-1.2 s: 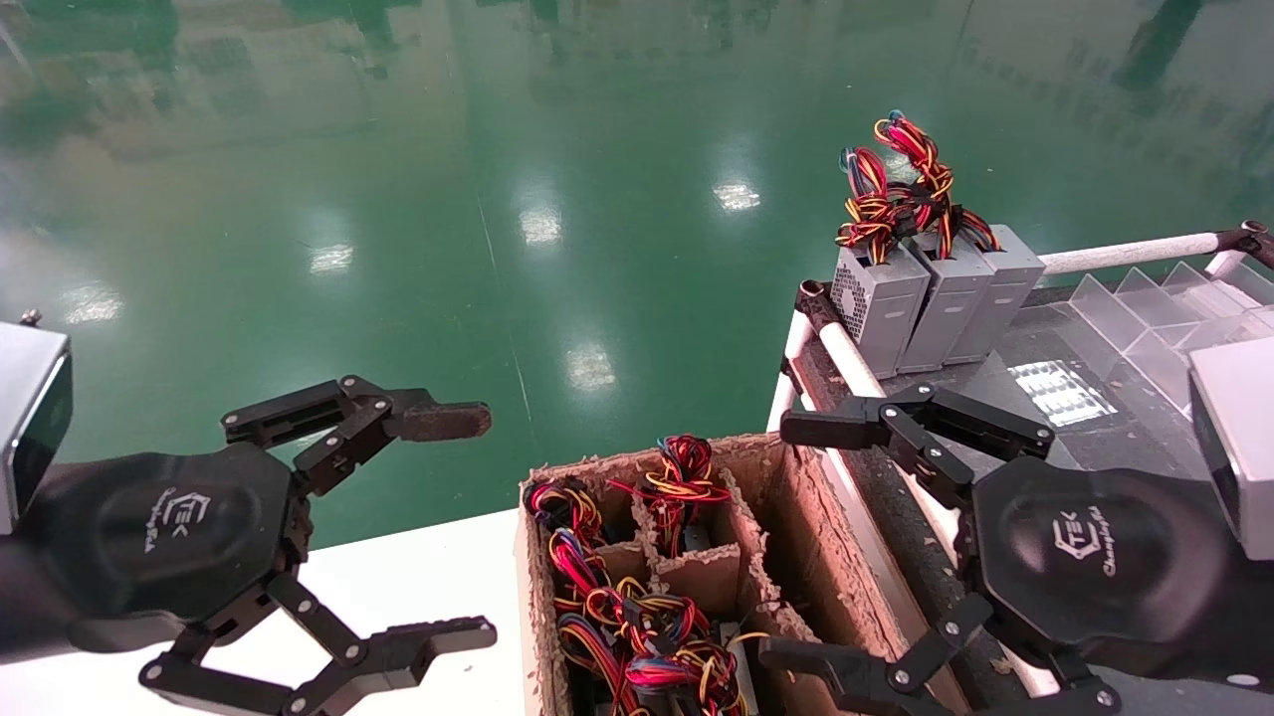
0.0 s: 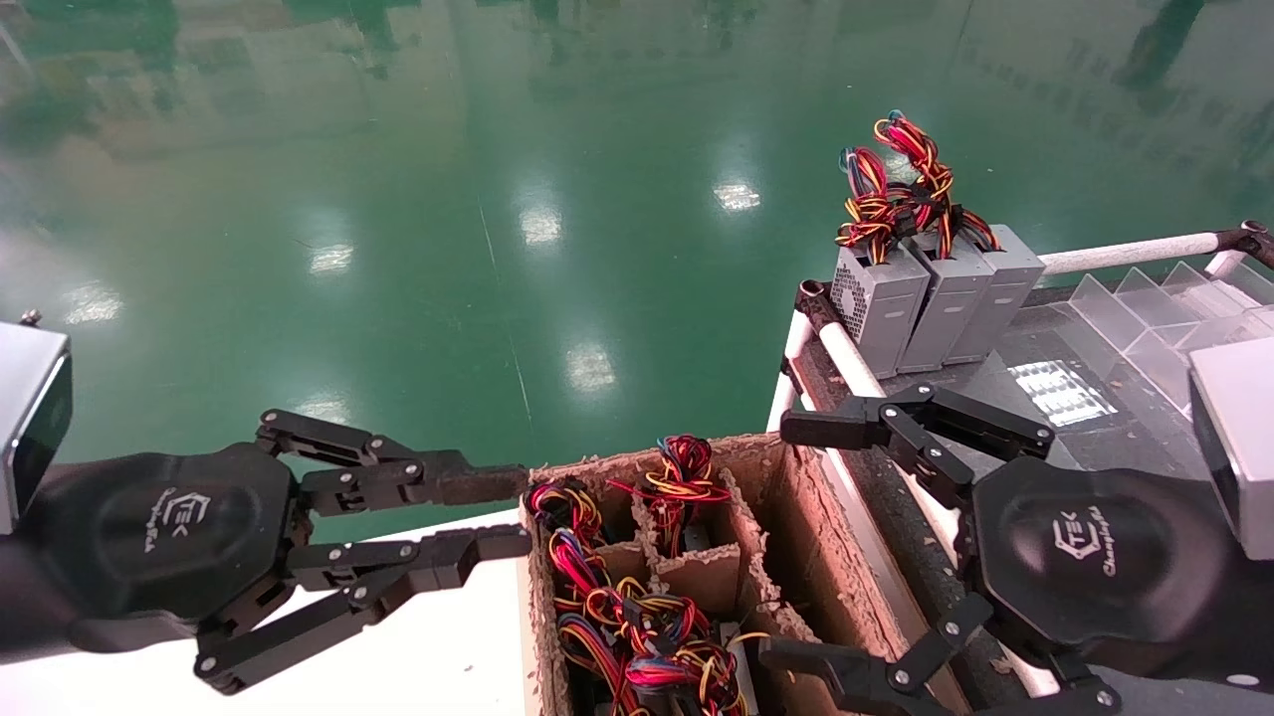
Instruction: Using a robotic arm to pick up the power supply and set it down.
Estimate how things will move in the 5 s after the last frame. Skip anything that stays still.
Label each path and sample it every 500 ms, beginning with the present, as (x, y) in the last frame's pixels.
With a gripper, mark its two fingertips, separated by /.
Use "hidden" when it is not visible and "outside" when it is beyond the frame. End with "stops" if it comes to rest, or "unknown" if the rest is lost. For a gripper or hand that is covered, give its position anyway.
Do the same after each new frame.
robot's left gripper: (524, 553)/(524, 476) (528, 523)/(528, 502) (528, 526)/(528, 499) (520, 564)/(520, 467) (498, 614)/(501, 432) (483, 636)/(490, 419) stops
robot's right gripper: (768, 648)/(779, 469) (768, 648)/(779, 468) (770, 642)/(783, 467) outside/(754, 562) outside outside outside outside outside outside outside

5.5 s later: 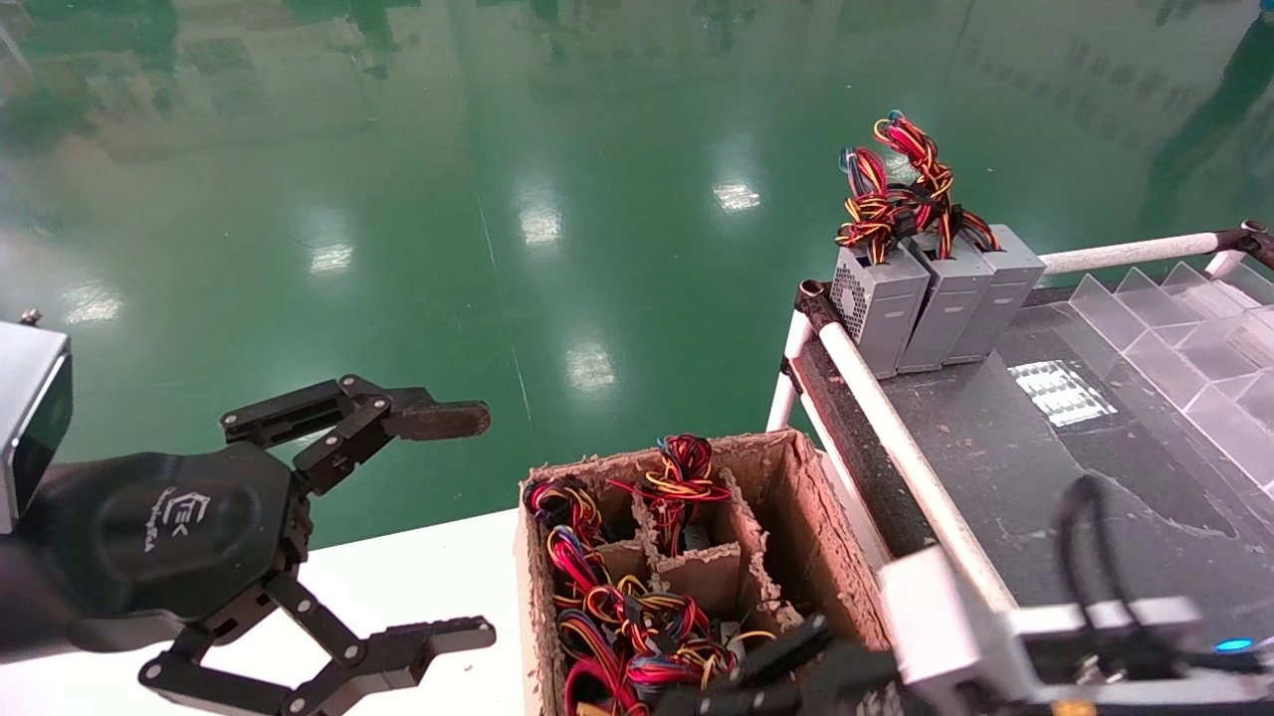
grey power supply with coloured cables: (629, 706) (724, 608) (904, 517) (1105, 428) (1041, 446) (978, 404) (936, 360) (930, 350) (923, 340) (911, 335) (900, 332)
robot's right gripper: outside (730, 532)/(733, 515) (953, 317)/(958, 304) (1120, 302)/(1126, 291) (1060, 349)/(1065, 340) (971, 294)/(975, 286) (919, 255)/(924, 248) (913, 220)/(918, 213) (899, 218)/(906, 210) (902, 150)/(923, 126) (894, 162)/(939, 107)

